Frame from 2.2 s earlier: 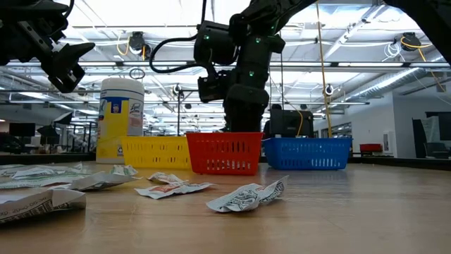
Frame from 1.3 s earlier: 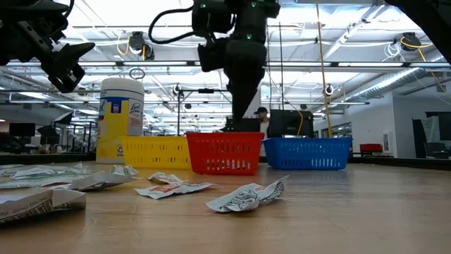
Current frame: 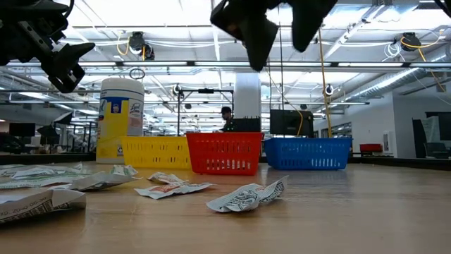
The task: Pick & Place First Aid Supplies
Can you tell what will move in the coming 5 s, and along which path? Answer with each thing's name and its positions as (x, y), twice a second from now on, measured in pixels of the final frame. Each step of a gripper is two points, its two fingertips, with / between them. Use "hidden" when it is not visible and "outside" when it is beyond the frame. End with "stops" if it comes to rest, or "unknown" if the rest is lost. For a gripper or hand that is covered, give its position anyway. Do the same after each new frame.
white packet with black print: (247, 196) (247, 196) (250, 198) (254, 194) (271, 153) (287, 102) (274, 87) (246, 107) (236, 126) (231, 147) (229, 157)
robot's right gripper: (296, 54)/(261, 72) (301, 56)/(259, 73) (302, 148)/(256, 150) (299, 199)/(260, 192) (309, 215)/(308, 215) (311, 106)/(311, 106) (289, 96)/(289, 96) (254, 113)/(254, 113) (240, 119)/(240, 119) (229, 143)/(229, 143) (237, 150)/(237, 151)

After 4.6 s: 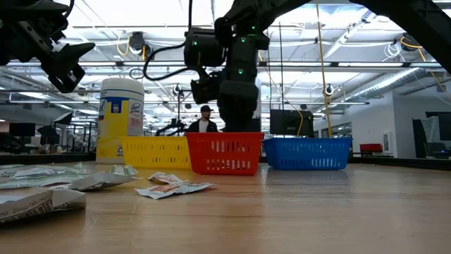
white packet with black print: (230, 152) (228, 158) (227, 164) stops
small off-white packet: hidden hidden hidden hidden hidden hidden hidden (446, 156) (395, 119) (310, 59) (242, 10)
robot's left gripper: (93, 42)/(65, 4) (93, 42)/(65, 4) (93, 42)/(65, 4) (93, 42)/(65, 4) (93, 42)/(65, 4) (93, 42)/(65, 4) (93, 42)/(65, 4) (93, 42)/(65, 4) (93, 42)/(65, 4) (94, 41)/(67, 3) (106, 20)/outside
robot's right gripper: (234, 149)/(234, 149) (239, 140)/(238, 142) (273, 119)/(266, 124) (424, 123)/(388, 128) outside/(445, 128) outside outside outside (397, 109)/(397, 109) (255, 31)/(255, 31) (235, 19)/(235, 19)

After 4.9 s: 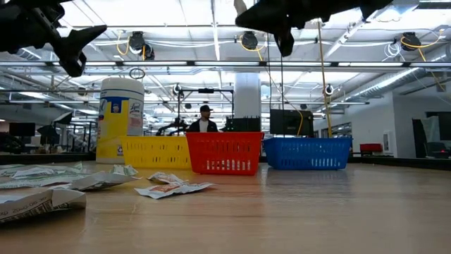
small off-white packet: (242, 10) hidden hidden hidden (180, 2) (167, 39) (150, 84) (147, 124) (156, 143) hidden hidden
robot's left gripper: (106, 24)/outside outside outside outside outside (152, 37)/(152, 37) (137, 97)/(137, 96) (169, 131)/(169, 131) (172, 133)/(169, 135) (215, 60)/(219, 46) outside
robot's right gripper: (237, 22)/(237, 22) (218, 7)/(218, 7) outside outside outside outside/(250, 3) outside outside outside outside/(278, 6) outside/(318, 22)

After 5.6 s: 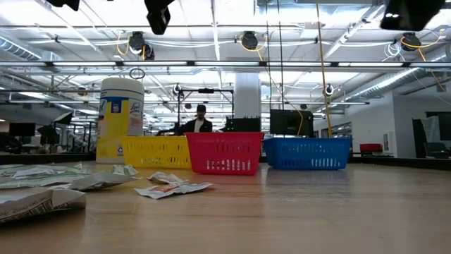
white and green packet: hidden hidden hidden hidden (366, 71) hidden hidden hidden hidden (171, 52) (154, 91)
robot's left gripper: outside outside outside outside outside outside outside outside outside (167, 59)/(167, 59) (160, 95)/(160, 95)
robot's right gripper: outside/(411, 25) outside outside outside (402, 95)/(402, 95) outside outside outside outside outside outside

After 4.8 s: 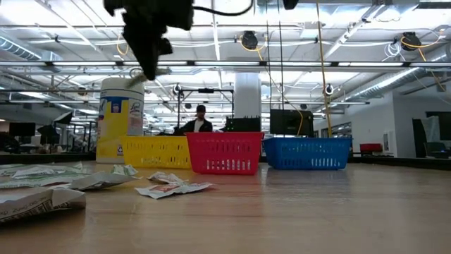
white and green packet: (147, 76) (168, 121) hidden hidden hidden hidden hidden hidden hidden hidden hidden
robot's left gripper: (155, 81)/(155, 81) (176, 123)/(176, 123) (176, 152)/(176, 153) (186, 138)/(185, 138) (208, 63)/(209, 52) outside outside outside outside outside outside
robot's right gripper: outside outside outside outside outside outside/(267, 8) outside/(389, 14) outside outside outside outside

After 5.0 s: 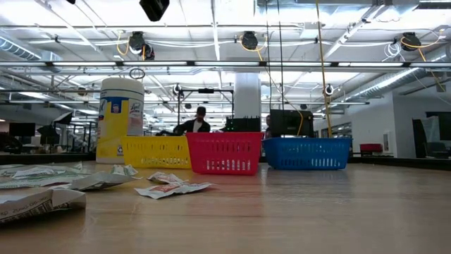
flat white packet: hidden hidden (377, 81) (269, 52) (245, 1) hidden hidden hidden hidden hidden (154, 88)
robot's left gripper: outside outside outside outside outside outside outside outside (190, 30)/(190, 30) (139, 85)/(139, 85) (153, 100)/(153, 100)
robot's right gripper: outside outside (352, 75)/(352, 75) (261, 58)/(261, 58) outside outside outside outside outside outside outside

